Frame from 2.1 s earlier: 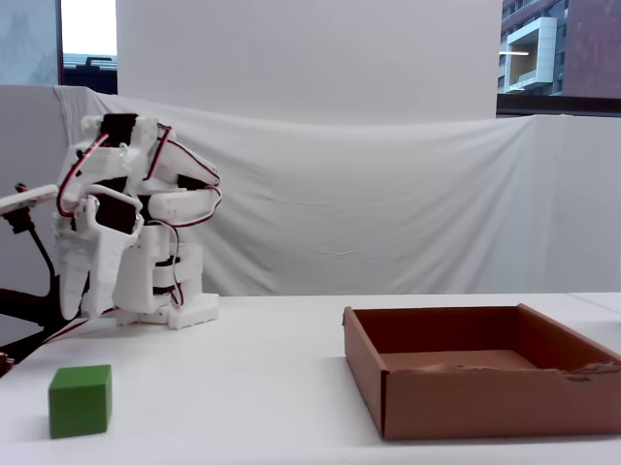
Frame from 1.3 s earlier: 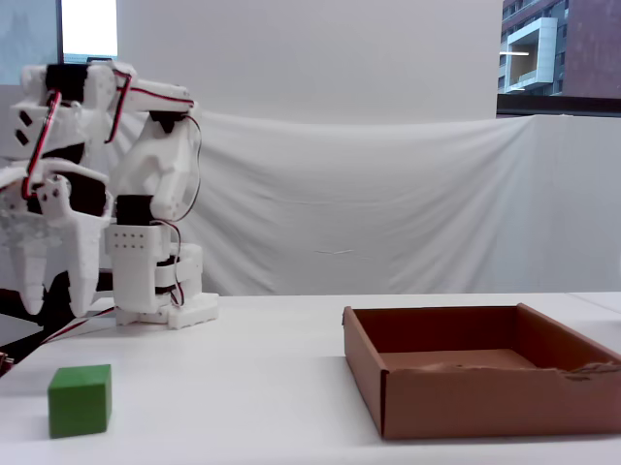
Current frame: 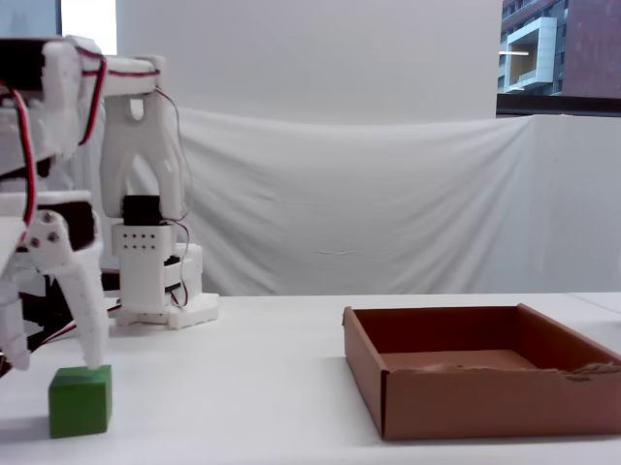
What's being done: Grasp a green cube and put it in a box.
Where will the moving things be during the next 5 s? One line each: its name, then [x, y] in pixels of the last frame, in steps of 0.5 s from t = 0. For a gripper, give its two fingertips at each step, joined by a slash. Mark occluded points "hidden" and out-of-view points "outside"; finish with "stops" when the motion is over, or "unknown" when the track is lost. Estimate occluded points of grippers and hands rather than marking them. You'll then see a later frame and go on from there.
green cube: [81, 401] [81, 401] [83, 401] [94, 399] [94, 399] [94, 399] [95, 399] [95, 399] [99, 398] [103, 397] [108, 395]
white robot gripper: [21, 368]/[94, 368] [27, 387]/[103, 387] [41, 389]/[119, 386] [60, 399]/[136, 394] [60, 402]/[135, 397] [59, 400]/[134, 395] [60, 397]/[131, 393] [60, 394]/[128, 392] [65, 392]/[130, 390] [71, 391]/[135, 389] [77, 389]/[139, 387]

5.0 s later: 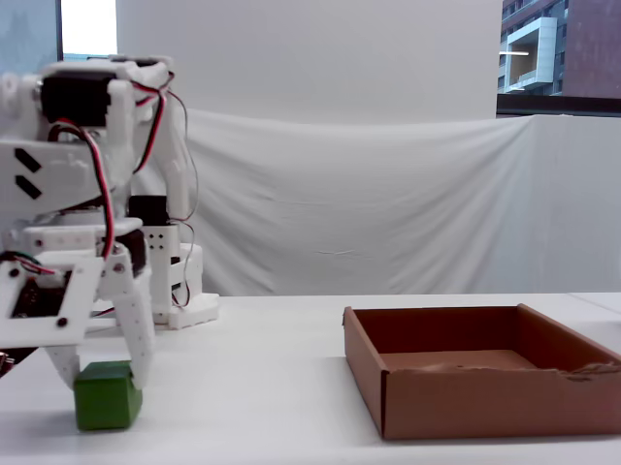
green cube: [108, 395] [168, 358] [229, 320] [289, 283] [341, 277] [377, 287] [399, 303] [403, 321] [404, 332] [403, 339] [403, 346]
white robot gripper: [77, 389]/[139, 387] [139, 354]/[198, 349] [201, 318]/[258, 310] [264, 282]/[317, 271] [320, 274]/[367, 262] [360, 284]/[401, 271] [383, 301]/[421, 286] [386, 320]/[424, 304] [386, 330]/[426, 315] [388, 334]/[427, 322] [391, 338]/[428, 328]

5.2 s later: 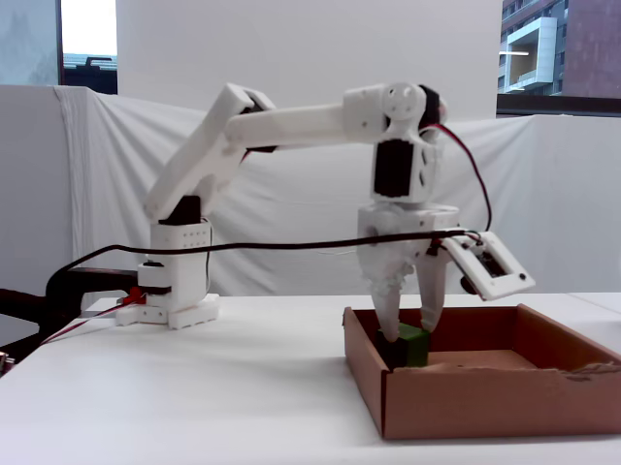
white robot gripper: [392, 340]/[428, 330] [394, 318]/[433, 308] [314, 262]/[369, 259] [152, 247]/[213, 257] [68, 281]/[106, 283] [58, 301]/[88, 300] [61, 315]/[87, 314] [64, 329]/[87, 328] stops

